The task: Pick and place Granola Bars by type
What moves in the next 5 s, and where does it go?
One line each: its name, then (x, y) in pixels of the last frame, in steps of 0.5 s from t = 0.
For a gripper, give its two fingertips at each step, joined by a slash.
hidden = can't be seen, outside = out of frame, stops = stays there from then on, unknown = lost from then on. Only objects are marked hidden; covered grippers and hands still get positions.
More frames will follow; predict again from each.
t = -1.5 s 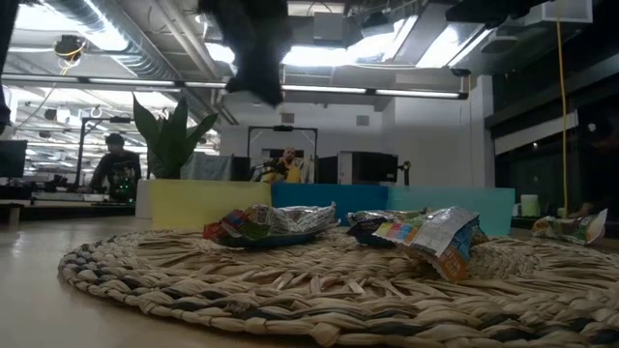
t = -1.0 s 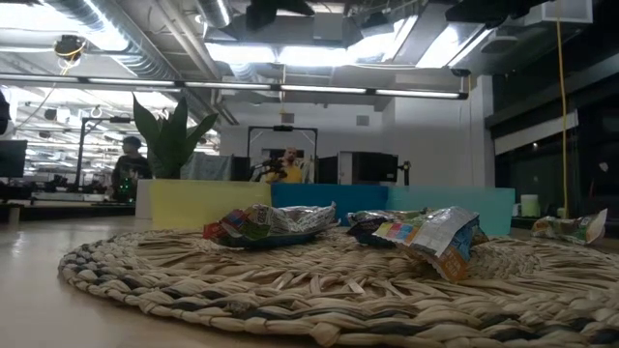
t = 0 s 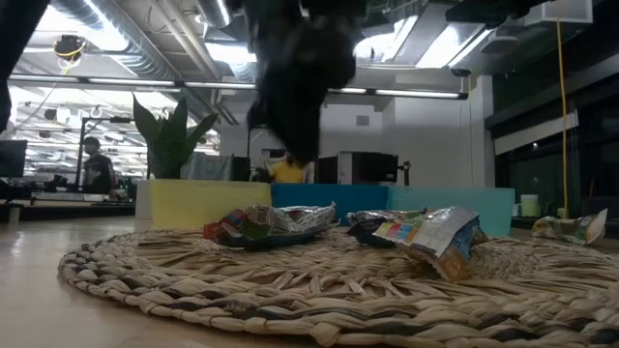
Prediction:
pale granola bar wrapper: hidden hidden hidden (306, 119) hidden (356, 12) (368, 14) (374, 15) (373, 15) (372, 15) (381, 13)
robot's left gripper: (301, 164)/(309, 158) (293, 219)/(310, 213) (295, 224)/(301, 223) (316, 118)/(319, 116) outside outside outside outside outside outside outside
robot's right gripper: (446, 17)/(445, 18) (446, 17)/(445, 18) (446, 17)/(445, 18) outside outside/(405, 5) outside/(370, 5) outside outside outside outside outside

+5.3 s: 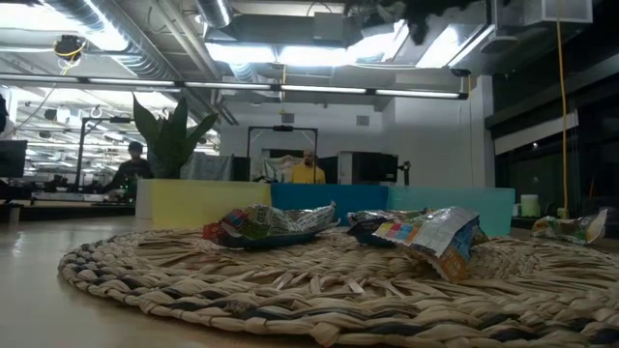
pale granola bar wrapper: (389, 12) (409, 44) (430, 77) (432, 129) hidden hidden hidden hidden hidden hidden hidden
robot's left gripper: outside outside outside outside outside outside outside outside (330, 4)/outside (328, 11)/outside (327, 13)/outside
robot's right gripper: (381, 4)/(380, 9) (429, 33)/(429, 37) (441, 87)/(442, 89) (432, 144)/(433, 145) (440, 196)/(442, 196) (449, 217)/(451, 218) (443, 217)/(448, 220) (435, 187)/(444, 192) (463, 136)/(473, 145) (506, 119)/(521, 131) (538, 121)/(561, 131)

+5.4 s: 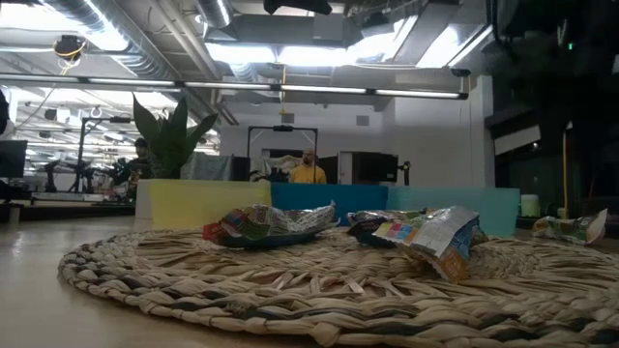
green and white granola bar wrapper: (571, 228) (570, 228) (570, 229) (560, 209) (550, 189) (525, 150) (485, 91) (464, 41) (455, 22) (446, 44) (434, 79)
robot's right gripper: (549, 156)/(576, 164) (551, 201)/(580, 210) (563, 230)/(594, 236) (563, 238)/(574, 241) (564, 224)/(571, 227) (525, 156)/(530, 160) (482, 99)/(485, 103) (459, 44)/(461, 48) (454, 23)/(455, 26) (435, 55)/(436, 57) (427, 83)/(429, 84)

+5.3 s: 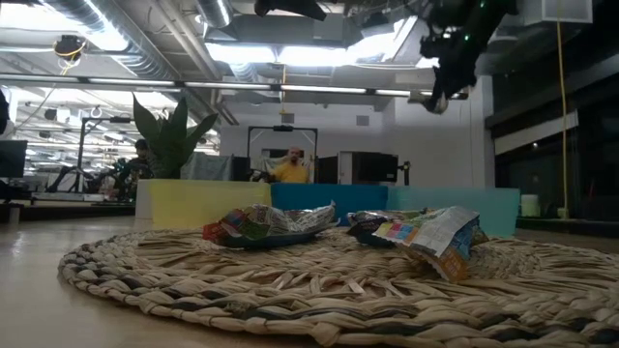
green and white granola bar wrapper: (427, 100) (425, 145) (431, 181) hidden hidden hidden hidden hidden hidden hidden hidden
robot's left gripper: (323, 17)/(334, 2) (323, 17)/(334, 2) (323, 18)/(334, 2) (323, 18)/(334, 2) (323, 18)/(334, 2) (323, 18)/(333, 3) (321, 23)/(330, 10) (322, 24)/(330, 12) (317, 30)/(324, 18) (317, 29)/(323, 17) (319, 26)/(324, 13)
robot's right gripper: (430, 106)/(432, 107) (427, 150)/(428, 150) (438, 186)/(440, 186) (445, 211)/(446, 211) (445, 212)/(447, 212) (439, 181)/(445, 185) (460, 133)/(466, 138) (492, 83)/(496, 94) (547, 34)/(544, 57) outside outside

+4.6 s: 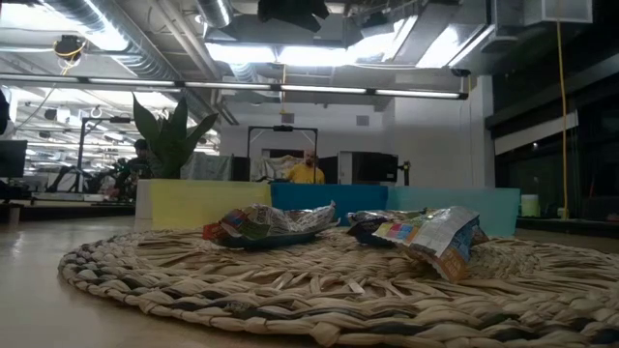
red-edged granola bar wrapper: hidden hidden hidden hidden hidden hidden hidden hidden hidden (573, 23) (491, 17)
robot's left gripper: (317, 29)/(323, 17) (319, 26)/(324, 13) (320, 25)/(324, 11) (318, 28)/(325, 13) (318, 24)/(326, 7) stops
robot's right gripper: outside outside outside outside outside outside outside outside outside (614, 10)/(608, 18) outside

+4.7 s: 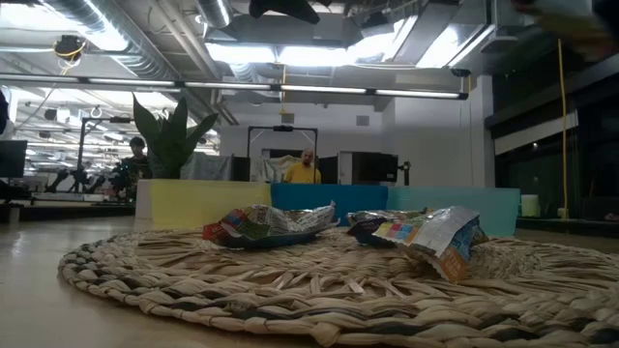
red-edged granola bar wrapper: (573, 23) (437, 14) (387, 8) (363, 4) (347, 2) (346, 2) (346, 2) hidden hidden hidden (249, 22)
robot's left gripper: (317, 21)/(326, 5) (320, 18)/(328, 3) (336, 2)/outside outside outside outside outside outside outside outside (266, 31)/(269, 29)
robot's right gripper: (526, 6)/(523, 12) outside outside outside outside outside outside outside outside outside outside

